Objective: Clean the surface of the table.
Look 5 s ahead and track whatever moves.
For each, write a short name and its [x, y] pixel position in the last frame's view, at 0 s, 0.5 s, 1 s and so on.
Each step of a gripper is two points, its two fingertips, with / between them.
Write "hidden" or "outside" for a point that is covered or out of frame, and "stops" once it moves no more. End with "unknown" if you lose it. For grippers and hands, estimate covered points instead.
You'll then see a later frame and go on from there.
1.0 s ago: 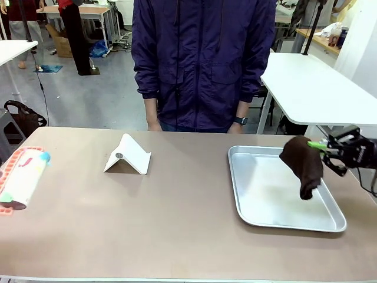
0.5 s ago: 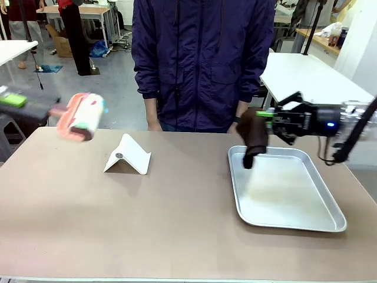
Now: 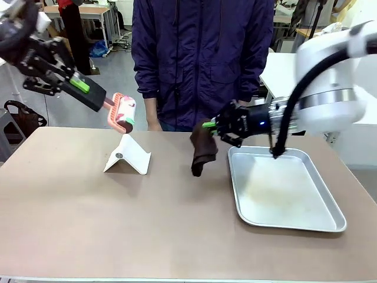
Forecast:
pink lint roller with black handle: [107, 105] [125, 131] [131, 136] [135, 138] [136, 140] [136, 143] [137, 146] [138, 149] [138, 149] [134, 148] [133, 148]
dark brown cloth: [203, 146] [194, 174] [198, 177] [200, 178] [200, 178] [200, 178] [200, 178] [200, 178] [200, 178] [204, 180] [207, 182]
robot's left gripper: [89, 93]/[84, 98] [114, 115]/[108, 118] [123, 120]/[117, 123] [130, 123]/[124, 125] [128, 122]/[122, 124] [129, 126]/[123, 128] [130, 133]/[125, 135] [131, 135]/[126, 137] [137, 131]/[117, 138] [135, 132]/[118, 138] [129, 126]/[104, 134]
robot's right gripper: [203, 133]/[202, 129] [196, 159]/[195, 156] [205, 164]/[203, 162] [204, 164]/[202, 161] [204, 164]/[202, 161] [204, 164]/[202, 161] [204, 164]/[202, 161] [204, 164]/[202, 161] [207, 168]/[201, 156] [209, 170]/[200, 156] [214, 172]/[200, 150]

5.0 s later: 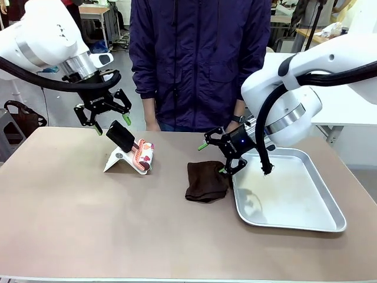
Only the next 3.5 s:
robot's left gripper: [129, 126]/[104, 134] [116, 128]/[90, 139] [73, 150]/[55, 164] [44, 142]/[46, 161] [29, 133]/[43, 150] stops
robot's right gripper: [214, 172]/[200, 150] [232, 157]/[209, 141] [273, 135]/[251, 109] [321, 120]/[312, 80] [316, 149]/[309, 111] [300, 147]/[298, 115] [302, 150]/[299, 118] [303, 150]/[300, 118]

